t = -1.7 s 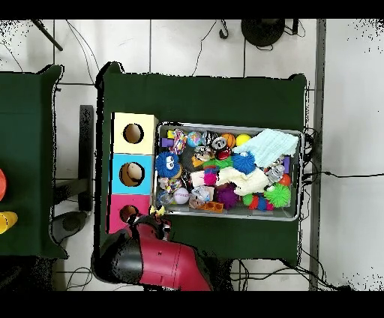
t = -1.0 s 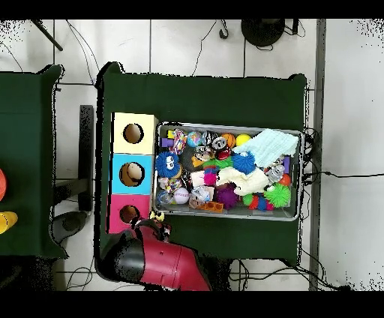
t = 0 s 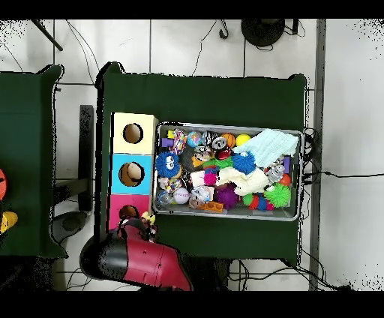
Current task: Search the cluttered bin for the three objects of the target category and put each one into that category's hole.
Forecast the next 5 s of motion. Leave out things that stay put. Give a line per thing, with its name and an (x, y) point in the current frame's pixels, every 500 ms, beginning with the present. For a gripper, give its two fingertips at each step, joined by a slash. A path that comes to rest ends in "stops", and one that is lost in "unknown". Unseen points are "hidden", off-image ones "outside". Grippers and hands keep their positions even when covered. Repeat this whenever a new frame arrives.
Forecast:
crumpled yellow wrapper: (148, 218) (138, 220) (133, 221) (135, 221) (135, 220) (131, 216) (128, 214) stops
gripper: (147, 220)/(148, 220) (138, 221)/(139, 221) (132, 223)/(133, 223) (135, 222)/(136, 223) (134, 220)/(135, 220) (130, 215)/(131, 216) (130, 213)/(130, 213) (126, 211)/(136, 215) (126, 211)/(136, 215) (131, 212)/(132, 212) (131, 210)/(132, 210)

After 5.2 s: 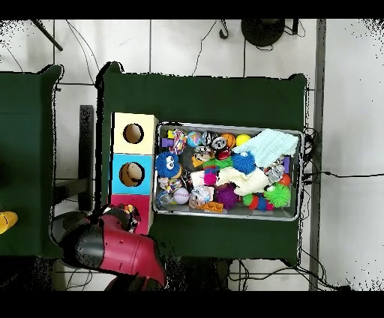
gripper: (127, 205)/(136, 209) (128, 202)/(140, 207) (133, 203)/(144, 208) (144, 199)/(156, 205) (173, 188)/(184, 195) (199, 177)/(210, 184) (201, 167)/(213, 172) (196, 161)/(208, 165) (197, 154)/(208, 157) (200, 151)/(211, 154) (213, 143)/(225, 147)

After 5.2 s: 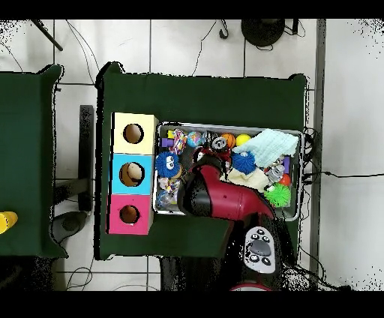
gripper: (213, 143)/(225, 147) (230, 132)/(241, 136) (229, 126)/(240, 129) (222, 119)/(233, 122) (219, 117)/(230, 120) (209, 118)/(220, 121) (205, 123)/(216, 126) (205, 131)/(216, 134) (214, 137)/(225, 140) (221, 136)/(232, 138) (224, 132)/(234, 135)

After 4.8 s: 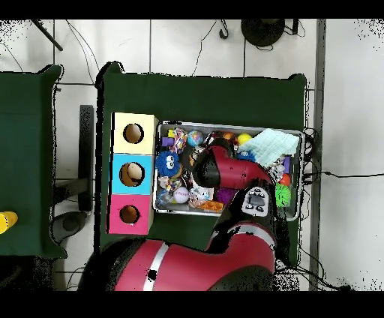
small orange basketball: (229, 139) (229, 140) hidden hidden hidden (223, 141) (217, 143) stops
globe ball: (196, 138) (196, 138) (196, 138) (196, 138) (196, 138) (194, 138) (189, 138) (188, 138) (187, 139) (186, 141) (190, 139)
gripper: (224, 132)/(234, 135) (224, 132)/(235, 135) (224, 132)/(235, 136) (224, 132)/(234, 136) (222, 132)/(232, 136) (208, 135)/(218, 139) (200, 137)/(210, 142) (200, 138)/(209, 143) (199, 141)/(208, 146) (196, 147)/(206, 152) (188, 159)/(198, 164)

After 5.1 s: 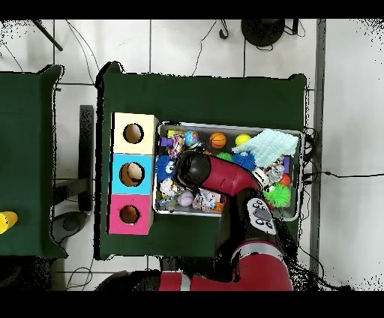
cream cloth: (244, 181) (244, 181) (245, 179) (244, 177) (245, 175) (246, 174) (248, 172) (249, 170) (251, 168) stops
gripper: (186, 161)/(196, 167) (183, 166)/(193, 172) (185, 169)/(195, 174) (199, 176)/(209, 181) (212, 180)/(222, 186) (219, 174)/(229, 180) (229, 171)/(239, 176) (231, 170)/(241, 176) (236, 164)/(246, 169) (243, 170)/(252, 174) (250, 170)/(253, 171)

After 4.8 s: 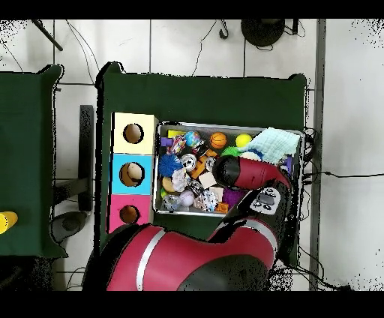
cream cloth: (252, 168) (252, 168) (252, 168) (252, 168) (252, 166) (251, 162) (244, 162) stops
multicoloured spiky caterpillar toy: hidden hidden hidden hidden hidden (228, 154) (208, 149) (185, 148) (181, 147) (191, 148) (191, 148)
gripper: (247, 169)/(256, 173) (251, 170)/(251, 170) (251, 172)/(251, 172) (249, 173)/(249, 173) (245, 170)/(245, 170) (235, 159)/(235, 159) (217, 154)/(217, 154) (194, 157)/(194, 157) (183, 155)/(186, 157) (180, 152)/(189, 159) (182, 152)/(192, 160)

